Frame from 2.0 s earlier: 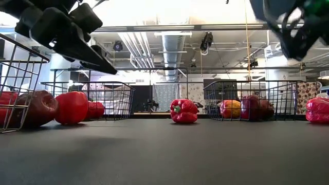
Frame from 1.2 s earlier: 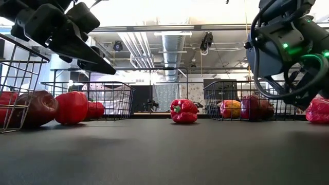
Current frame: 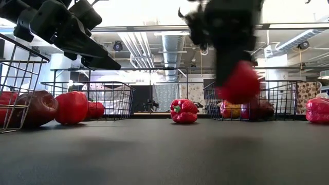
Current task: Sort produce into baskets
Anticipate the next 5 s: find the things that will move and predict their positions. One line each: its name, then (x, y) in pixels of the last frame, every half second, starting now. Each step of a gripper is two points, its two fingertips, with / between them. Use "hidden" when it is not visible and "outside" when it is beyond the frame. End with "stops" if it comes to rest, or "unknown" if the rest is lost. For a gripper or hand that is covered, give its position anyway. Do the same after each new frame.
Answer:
red tomato: (238, 83) (179, 85) (171, 98) (167, 110) (178, 110) (197, 110) (183, 111) (172, 107) (143, 88) (100, 78) (82, 76)
left gripper: (121, 67)/(118, 69) (118, 71)/(115, 74) (126, 79)/(123, 82) (136, 88)/(134, 90) (157, 100)/(155, 102) (178, 113)/(176, 115) (183, 117)/(180, 114) (187, 122)/(179, 116) (155, 102)/(144, 102) (108, 90)/(94, 88) (88, 86)/(73, 83)
right gripper: (219, 86)/(242, 77) (158, 78)/(176, 75) (161, 82)/(176, 84) (167, 86)/(178, 91) (185, 90)/(189, 92) (207, 106)/(210, 104) (194, 115)/(198, 114) (190, 112)/(197, 115) (195, 119)/(202, 120) (181, 107)/(190, 113) (175, 101)/(184, 109)

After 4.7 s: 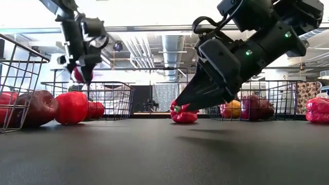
red tomato: (82, 74) (81, 77) (81, 80) (80, 83) (74, 88) (69, 94) (67, 96) stops
left gripper: (88, 85)/(73, 82) (88, 87)/(73, 84) (87, 89)/(72, 85) (86, 90)/(72, 86) (99, 82)/(86, 81) (112, 73)/(101, 76) (102, 70)/(97, 71) (77, 71)/(83, 67) (56, 84)/(56, 80) (45, 94)/(41, 91) (45, 96)/(42, 92)
right gripper: (176, 103)/(185, 110) (174, 100)/(183, 107) (172, 98)/(182, 104) (170, 96)/(180, 101) (170, 92)/(181, 97) (170, 89)/(183, 93) (170, 88)/(184, 91) (170, 88)/(184, 91) (171, 89)/(185, 92) stops

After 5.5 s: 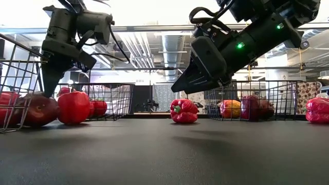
dark red apple: (36, 109) (27, 109) (24, 109) (39, 109) (57, 109) (85, 109) (104, 109) (106, 109) (115, 109) (134, 109) (154, 109)
smooth red bell pepper: (6, 109) (6, 109) (6, 109) (9, 108) (25, 108) (38, 108) stops
left gripper: (48, 98)/(45, 94) (84, 93)/(81, 89) (42, 84)/(39, 81) (30, 96)/(28, 93) (38, 100)/(36, 98) (67, 102)/(65, 99) (80, 103)/(79, 100) (84, 103)/(82, 100) (93, 116)/(92, 114) (112, 123)/(112, 120) (134, 122)/(135, 120)
right gripper: (172, 90)/(186, 93) (172, 90)/(186, 93) (173, 92)/(188, 94) (173, 92)/(188, 95) (173, 92)/(188, 95) (173, 92)/(188, 95) (174, 93)/(188, 95) (174, 93)/(188, 95) (174, 94)/(188, 96) (175, 95)/(189, 96) (188, 109)/(195, 109)

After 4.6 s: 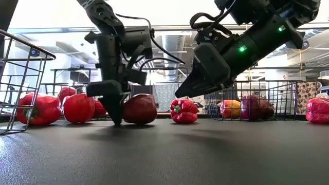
red tomato: (67, 96) (67, 100) (68, 107) (68, 108) (68, 108) (68, 108) hidden hidden hidden hidden hidden
dark red apple: (139, 109) (159, 109) (173, 109) (175, 109) (172, 109) (172, 109) (173, 109) (159, 110) (147, 110) (147, 109) (151, 109)
left gripper: (118, 125)/(118, 122) (140, 121)/(141, 119) (144, 83)/(146, 81) (135, 69)/(137, 67) (126, 84)/(127, 81) (121, 111)/(123, 108) (129, 125)/(132, 121) (133, 125)/(136, 122) (134, 124)/(137, 121) (124, 126)/(127, 122) (120, 112)/(123, 108)
right gripper: (176, 96)/(190, 97) (192, 114)/(197, 114) (204, 122)/(207, 124) (187, 115)/(203, 118) (160, 86)/(181, 93) (153, 60)/(173, 61) (160, 79)/(178, 80) (148, 96)/(170, 95) (137, 105)/(162, 102) (141, 105)/(163, 102) (160, 68)/(170, 75)

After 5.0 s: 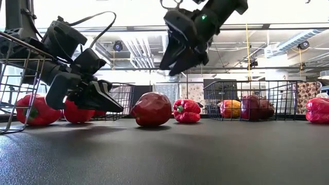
dark red apple: (151, 109) (151, 109) (153, 110) (158, 110) (172, 93) (201, 55) (233, 80) (245, 96) (236, 104) (233, 107) (233, 107)
left gripper: (120, 112)/(123, 108) (121, 111)/(124, 107) (121, 111)/(123, 108) (120, 112)/(123, 108) (120, 112)/(123, 108) (120, 112)/(123, 108) (113, 123)/(116, 120) (112, 123)/(115, 120) (118, 114)/(121, 111) (123, 107)/(126, 104) (129, 103)/(131, 100)
right gripper: (160, 68)/(170, 75) (152, 81)/(164, 90) (147, 95)/(159, 107) (153, 107)/(158, 118) (173, 92)/(168, 100) (208, 53)/(193, 59) (242, 73)/(222, 78) (253, 90)/(232, 94) (221, 73)/(201, 75) (199, 68)/(179, 69) (191, 88)/(177, 93)

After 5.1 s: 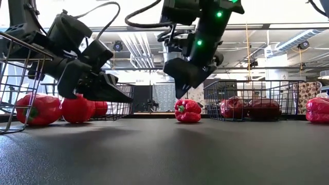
wrinkled red bell pepper: (188, 111) (188, 111) (188, 111) (184, 111) (179, 111) (180, 111) (177, 111) (170, 106) (154, 85) (131, 63) (108, 11)
left gripper: (131, 102)/(133, 100) (142, 112)/(144, 108) (150, 126)/(151, 122) (149, 120)/(151, 117) (155, 107)/(157, 104) (173, 108)/(169, 105) (181, 114)/(172, 109) (179, 115)/(169, 108) (163, 92)/(153, 87) (139, 72)/(129, 65) (109, 11)/(99, 13)
right gripper: (190, 94)/(178, 99) (198, 83)/(182, 95) (200, 88)/(187, 99) (196, 94)/(183, 102) (192, 88)/(178, 99) (211, 91)/(197, 101) (202, 95)/(188, 103) (192, 91)/(177, 97) (188, 68)/(171, 73) (191, 79)/(178, 84) (204, 98)/(191, 99)

